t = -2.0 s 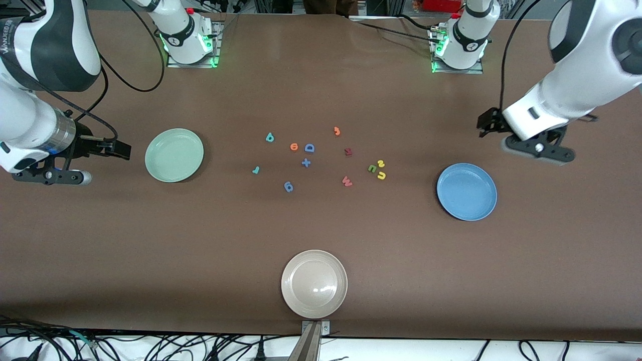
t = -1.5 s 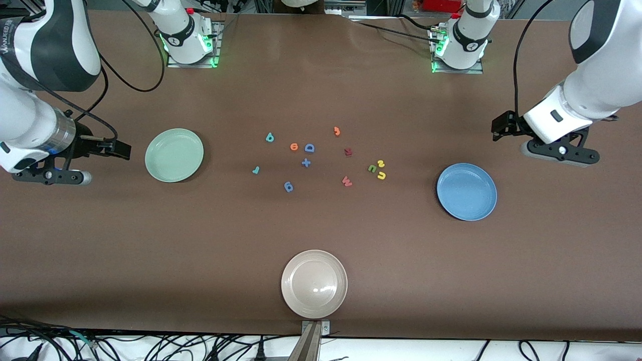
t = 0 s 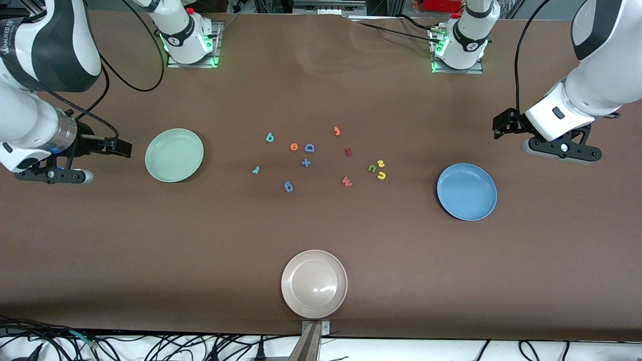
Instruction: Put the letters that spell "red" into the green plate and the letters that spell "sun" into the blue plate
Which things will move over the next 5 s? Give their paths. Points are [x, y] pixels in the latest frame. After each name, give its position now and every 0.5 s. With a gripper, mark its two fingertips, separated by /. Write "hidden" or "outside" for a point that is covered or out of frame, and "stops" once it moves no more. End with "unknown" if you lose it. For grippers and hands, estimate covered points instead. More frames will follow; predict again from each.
robot's left gripper: [496, 135]/[534, 143] [496, 135]/[534, 143] [496, 135]/[533, 143] [495, 134]/[533, 142] [495, 134]/[533, 142] [495, 134]/[533, 142] [495, 134]/[533, 142] [495, 134]/[533, 142] [495, 134]/[533, 141] [488, 132]/[525, 140] [437, 139]/[470, 145]

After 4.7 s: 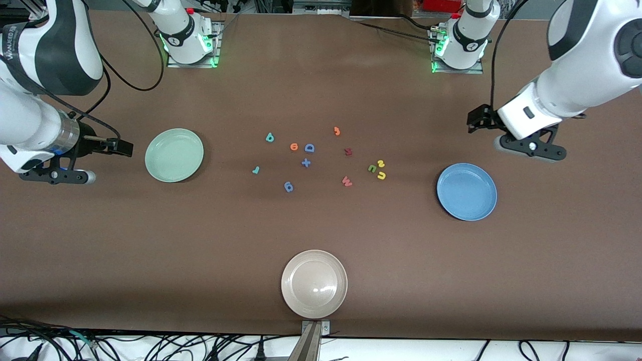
robot's left gripper: [471, 130]/[506, 138] [409, 145]/[439, 151] [379, 152]/[406, 157] [376, 154]/[402, 161] [368, 157]/[392, 164] [370, 160]/[388, 166] [377, 162]/[383, 164] [399, 158]/[406, 159] [439, 174]/[446, 176] [455, 183]/[461, 186] [445, 179]/[467, 190]
robot's right gripper: [94, 151]/[129, 154] [95, 150]/[130, 154] [105, 147]/[138, 154] [150, 141]/[178, 155] [207, 142]/[232, 158] [239, 140]/[261, 156] [251, 136]/[272, 151] [260, 135]/[280, 150] [261, 132]/[279, 146] [262, 131]/[277, 143] [264, 130]/[278, 141]

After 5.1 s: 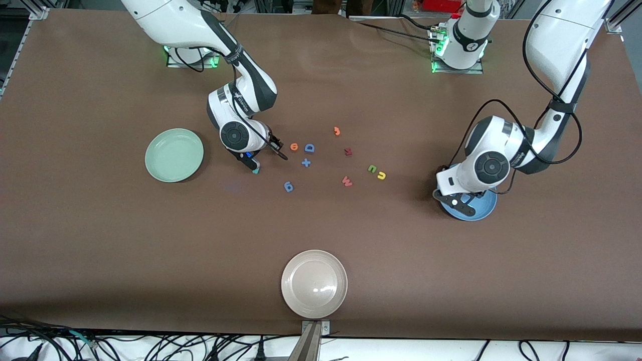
robot's left gripper: [442, 177]/[466, 190] [405, 170]/[431, 178] [391, 172]/[417, 174] [382, 171]/[405, 162] [380, 181]/[398, 163] [374, 184]/[389, 165] [372, 185]/[384, 168] [373, 181]/[379, 172] [373, 181]/[378, 173] [378, 179]/[382, 174] [391, 179]/[396, 173]
robot's right gripper: [264, 130]/[277, 141] [264, 131]/[277, 142] [265, 132]/[277, 142] [265, 132]/[276, 141] [266, 133]/[275, 141] [267, 134]/[272, 138] [248, 131]/[254, 136] [205, 131]/[212, 136] [171, 135]/[178, 138] stops

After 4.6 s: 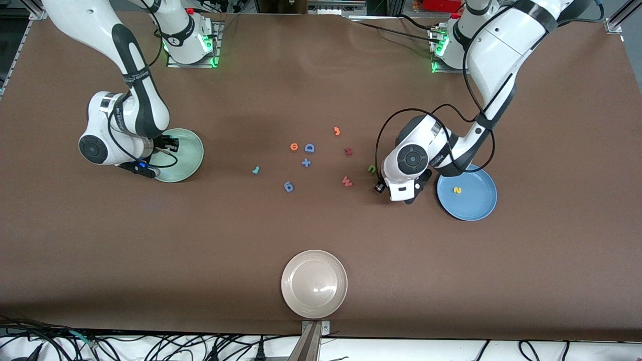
robot's left gripper: [381, 179]/[385, 174] [395, 179]/[400, 174] [429, 187]/[435, 182] [439, 188]/[445, 183] [459, 186]/[467, 182] [465, 189]/[486, 181] [440, 183]/[466, 175] [416, 173]/[443, 169] [407, 171]/[434, 168] [395, 169]/[421, 170] [375, 167]/[400, 170]
robot's right gripper: [170, 139]/[176, 141] [168, 137]/[174, 140] [164, 136]/[178, 141] [158, 138]/[179, 145] [169, 148]/[191, 154] [213, 156]/[233, 165] [243, 162]/[262, 172] [245, 166]/[261, 175] [251, 169]/[260, 174] [253, 170]/[257, 172] [221, 164]/[226, 166]

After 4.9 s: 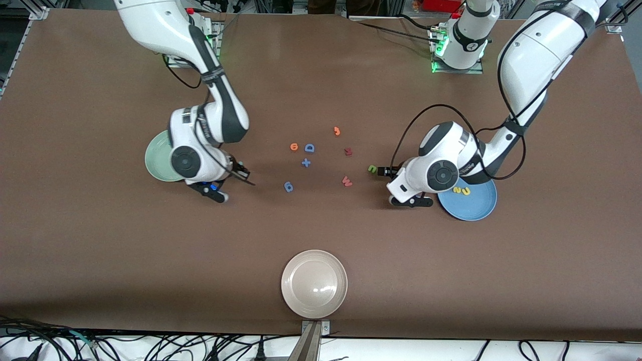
robot's left gripper: [383, 170]/[408, 172] [363, 160]/[387, 168] [368, 161]/[391, 172] [366, 160]/[385, 170] [371, 164]/[377, 168] [376, 166]/[382, 169] [418, 175]/[425, 178] [463, 186]/[470, 190] [466, 186]/[473, 190] [462, 189]/[469, 193] [459, 191]/[482, 203]
robot's right gripper: [235, 166]/[239, 168] [191, 163]/[196, 165] [181, 150]/[185, 151] [182, 146]/[187, 148] [183, 145]/[191, 147] [175, 143]/[199, 151] [197, 141]/[220, 153] [246, 137]/[269, 151] [278, 139]/[299, 152] [285, 137]/[305, 150] [286, 138]/[303, 149]

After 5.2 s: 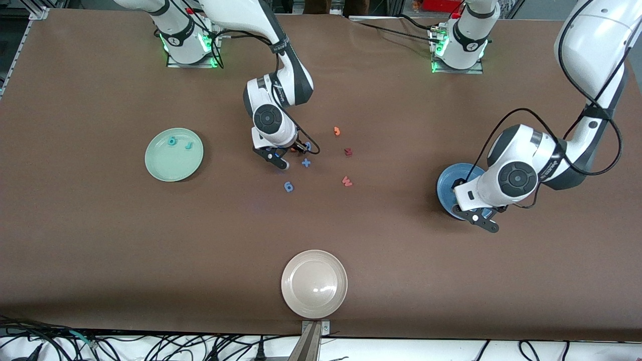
orange letter e: [294, 146] hidden hidden hidden hidden hidden hidden hidden [177, 158] stops
robot's left gripper: [460, 191]/[487, 204] [467, 191]/[497, 205] [466, 189]/[496, 203] [468, 190]/[498, 204] [468, 190]/[498, 204] [468, 190]/[498, 204] [468, 189]/[499, 203] [470, 190]/[500, 204] [473, 191]/[504, 205] [494, 175]/[532, 185] [517, 151]/[560, 157]
robot's right gripper: [288, 140]/[301, 148] [290, 141]/[300, 147] [290, 143]/[296, 147] [252, 140]/[259, 145] [200, 142]/[208, 145] [169, 149]/[177, 151] [169, 153]/[176, 155] [171, 155]/[184, 159] [152, 149]/[177, 156] [124, 136]/[151, 142] [112, 135]/[141, 141]

